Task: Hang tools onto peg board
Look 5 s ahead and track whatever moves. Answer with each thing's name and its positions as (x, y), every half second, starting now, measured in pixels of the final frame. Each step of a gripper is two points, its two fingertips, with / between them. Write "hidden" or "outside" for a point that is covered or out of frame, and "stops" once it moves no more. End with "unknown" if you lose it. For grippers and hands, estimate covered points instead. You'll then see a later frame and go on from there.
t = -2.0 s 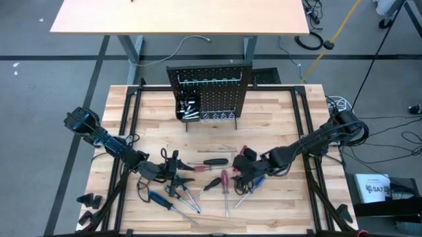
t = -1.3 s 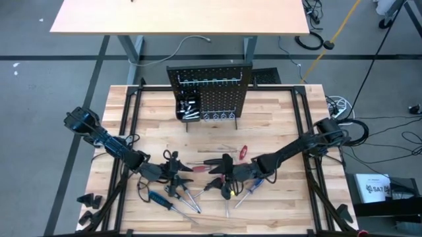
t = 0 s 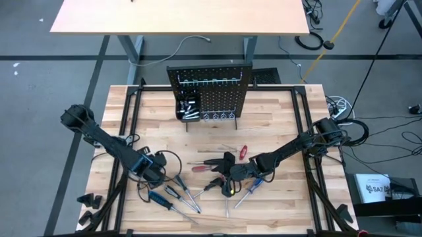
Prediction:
blue T-handle hex key: (171, 178) (171, 178) (171, 178) (171, 178) (171, 178) (171, 178) (171, 178) (171, 178) (176, 175) (181, 172) (185, 169)
robot's left gripper: (154, 164)/(157, 171) (156, 165)/(159, 173) (159, 167)/(159, 170) (170, 165)/(170, 166) (169, 164)/(170, 165) (167, 160)/(170, 165) (164, 162)/(168, 166) (166, 164)/(167, 166) (169, 161)/(171, 163) (179, 156)/(180, 158) (183, 158)/(183, 158)

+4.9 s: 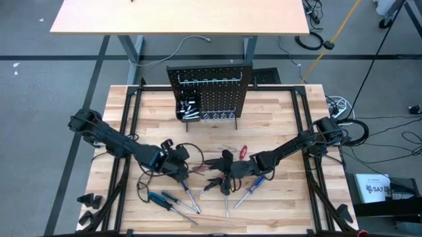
robot's left gripper: (184, 157)/(185, 158) (175, 156)/(175, 157) (176, 157)/(176, 158) (177, 166)/(177, 167) (179, 163)/(179, 168) stops
robot's right gripper: (208, 179)/(209, 169) (203, 179)/(204, 167) (191, 180)/(192, 169) (191, 181)/(192, 170) (190, 180)/(191, 169) (182, 179)/(183, 167) (183, 177)/(184, 166) (193, 179)/(193, 168) (181, 172)/(182, 162) (182, 171)/(184, 162) (189, 167)/(189, 167)

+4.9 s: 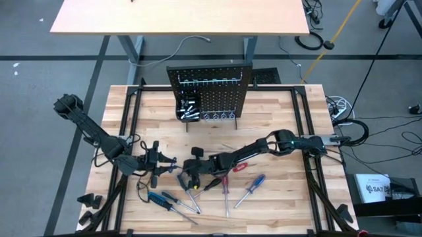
blue T-handle hex key: (183, 169) (183, 168) (179, 165) (186, 160) (192, 155) (194, 148) (193, 146) (191, 147) (191, 147) (190, 148) (184, 145)
robot's left gripper: (177, 162)/(177, 167) (177, 164)/(176, 169) (177, 167)/(176, 172) (170, 147)/(170, 152) (166, 159)/(164, 165) (185, 163)/(184, 168) (194, 157)/(193, 163) (194, 147)/(194, 152) (195, 145)/(195, 150) (195, 147)/(195, 148) (186, 144)/(187, 144)
robot's right gripper: (189, 168)/(189, 167) (185, 166)/(185, 166) (182, 163)/(182, 163) (194, 157)/(194, 157) (205, 156)/(205, 156) (200, 147)/(200, 147) (201, 147)/(201, 147) (198, 146)/(198, 146) (197, 148)/(197, 148) (197, 150)/(197, 150) (210, 158)/(212, 154)

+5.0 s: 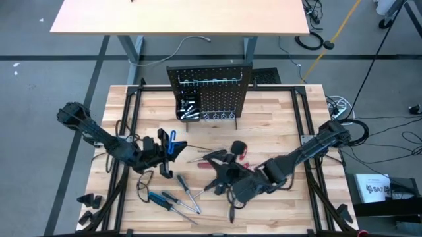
blue T-handle hex key: (184, 145) (179, 138) (172, 142) (180, 135) (194, 115) (203, 106) (195, 87) (193, 82) stops
robot's left gripper: (186, 144)/(187, 144) (184, 136)/(184, 136) (177, 141)/(177, 141) (185, 137)/(185, 138) (200, 116)/(200, 116) (205, 102)/(205, 102) (199, 85)/(199, 86) (197, 83)/(197, 83) stops
robot's right gripper: (210, 158)/(212, 154) (250, 148)/(252, 145) (265, 139)/(266, 138) (263, 138)/(263, 138) (261, 131)/(261, 131) (250, 149)/(250, 149) (246, 147)/(246, 147) stops

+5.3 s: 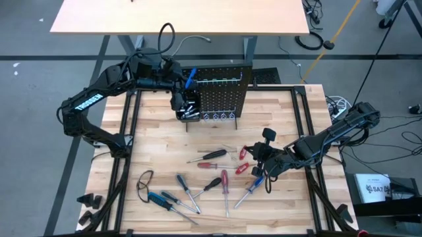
blue T-handle hex key: (193, 85) (198, 84) (201, 90) (195, 120) (196, 140) (203, 149) (208, 152) (212, 153) (216, 147) (218, 124) (213, 116)
robot's left gripper: (197, 86)/(197, 86) (209, 86)/(209, 86) (207, 89)/(207, 90) (199, 122)/(199, 122) (198, 144)/(198, 145) (213, 152)/(213, 152) (217, 155)/(216, 156) (215, 155)/(215, 156) (211, 141)/(209, 146) (186, 131)/(184, 137) (189, 123)/(190, 129)
robot's right gripper: (246, 148)/(246, 148) (246, 148)/(246, 148) (246, 147)/(246, 147) (233, 157)/(233, 157) (219, 161)/(219, 154) (215, 160)/(214, 150) (212, 161)/(211, 154) (211, 156)/(211, 156) (217, 149)/(217, 149) (218, 128)/(218, 128) (213, 116)/(213, 116)

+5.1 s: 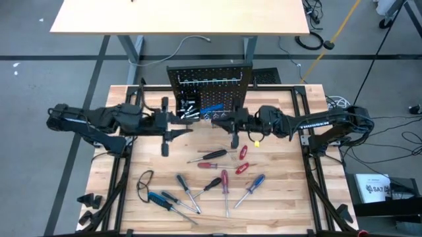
blue T-handle hex key: (212, 115) (212, 119) (212, 120) (212, 120) (212, 119) (212, 117) (213, 117) (208, 110) (203, 92) (205, 89) (208, 87)
robot's left gripper: (193, 123)/(194, 129) (198, 118)/(199, 126) (199, 113)/(201, 123) (202, 112)/(204, 122) (204, 110)/(206, 120) (207, 109)/(209, 118) (208, 112)/(208, 113) (203, 105)/(203, 106) (199, 87)/(199, 88) (207, 84)/(207, 85) (210, 84)/(211, 85)
robot's right gripper: (211, 121)/(211, 121) (211, 127)/(211, 127) (211, 127)/(211, 127) (211, 126)/(211, 126) (212, 125)/(212, 125) (212, 123)/(212, 123) (212, 123)/(212, 123) (215, 125)/(216, 120) (228, 135)/(229, 129) (235, 125)/(237, 121) (235, 125)/(237, 121)

